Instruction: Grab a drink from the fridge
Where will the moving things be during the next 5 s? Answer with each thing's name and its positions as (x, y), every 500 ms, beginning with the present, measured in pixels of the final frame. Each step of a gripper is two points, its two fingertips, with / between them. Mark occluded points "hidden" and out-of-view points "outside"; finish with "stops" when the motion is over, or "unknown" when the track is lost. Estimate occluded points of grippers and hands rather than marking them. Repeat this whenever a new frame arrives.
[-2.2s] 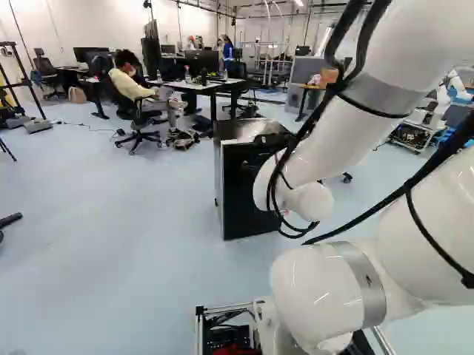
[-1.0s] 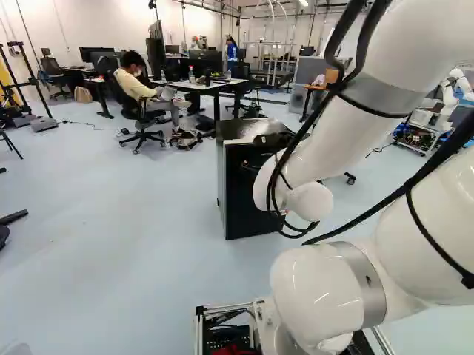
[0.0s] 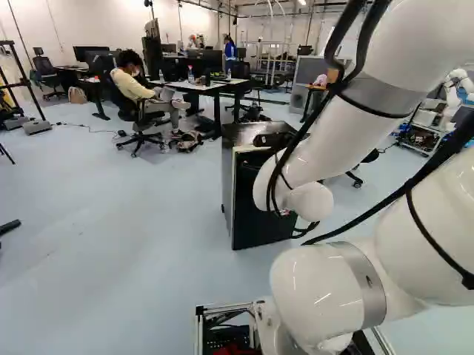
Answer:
robot's right gripper: (245, 161)/(277, 160) (240, 160)/(272, 158) (233, 152)/(264, 152) (229, 153)/(260, 153) (228, 154)/(259, 157) (228, 156)/(258, 160) (229, 158)/(258, 163) (229, 160)/(258, 166) (230, 158)/(258, 166) (230, 155)/(256, 167) (226, 151)/(250, 164)

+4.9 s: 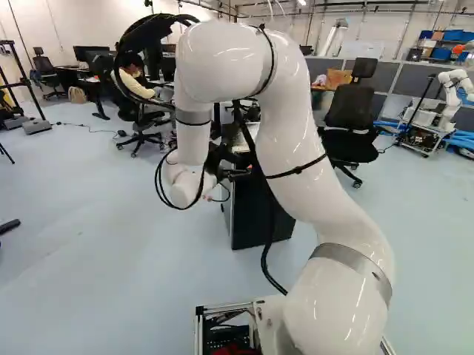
black mini fridge door: (269, 195) (269, 195) (269, 195) (269, 195) (271, 197) (273, 202) (276, 208) (277, 211) (279, 213) (280, 214) (283, 218)
robot's right gripper: (226, 152)/(250, 164) (228, 151)/(251, 164) (232, 150)/(255, 164) (236, 151)/(259, 164) (241, 153)/(264, 166) (244, 157)/(269, 169) (245, 160)/(271, 172) (247, 164)/(275, 176) (251, 169)/(280, 180) (259, 173)/(289, 185) (270, 179)/(303, 191)

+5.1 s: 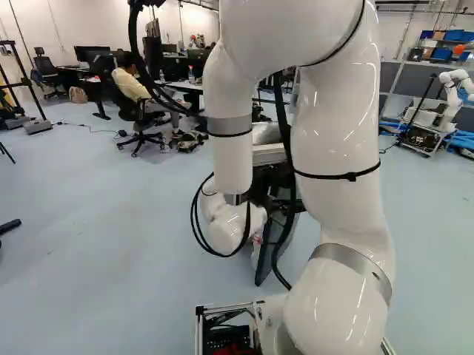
black mini fridge door: (284, 218) (291, 223) (300, 227) (309, 230) (318, 231) (325, 230) stops
robot's right gripper: (273, 180)/(306, 192) (290, 186)/(326, 200) (304, 188)/(342, 205) (320, 188)/(355, 211) (337, 187)/(366, 216) (353, 185)/(374, 216) (368, 183)/(382, 214) (372, 183)/(385, 214) (372, 179)/(387, 212) (361, 176)/(383, 210) (335, 177)/(363, 209)

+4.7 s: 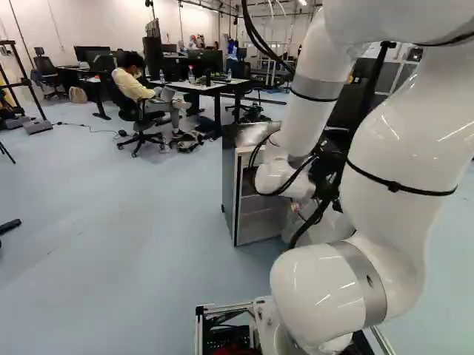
black mini fridge door: (328, 229) (328, 229) (328, 229) (330, 227) (335, 224) (339, 220) (344, 215) stops
robot's right gripper: (351, 178)/(377, 212) (328, 176)/(355, 206) (329, 172)/(352, 201) (339, 170)/(359, 199) (350, 169)/(367, 198) (360, 168)/(374, 196) (369, 165)/(380, 193) (371, 165)/(381, 193) (362, 163)/(380, 191) (348, 155)/(374, 180) (340, 149)/(371, 170)

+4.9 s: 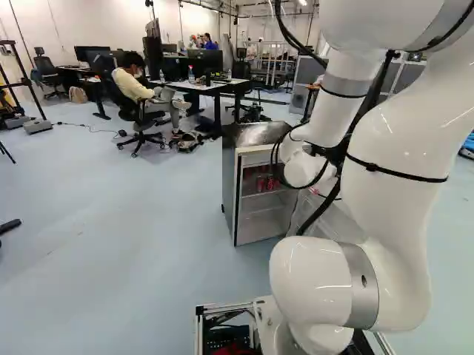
robot's right gripper: (342, 150)/(372, 172) (327, 146)/(360, 163) (307, 144)/(340, 155) (287, 149)/(318, 155) (270, 155)/(299, 157) (262, 163)/(289, 163) (261, 169)/(288, 169) (258, 176)/(284, 175) (257, 181)/(282, 181) (255, 185)/(280, 185) (254, 186)/(278, 186)

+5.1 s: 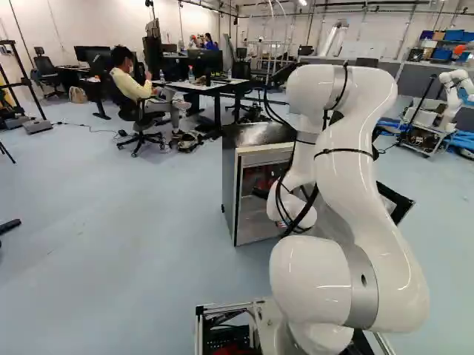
robot's right gripper: (254, 186)/(278, 186) (252, 185)/(275, 185) (251, 186)/(274, 186) (250, 184)/(272, 184) (249, 182)/(270, 182) (249, 183)/(270, 182) (249, 184)/(270, 183) (249, 184)/(269, 183) stops

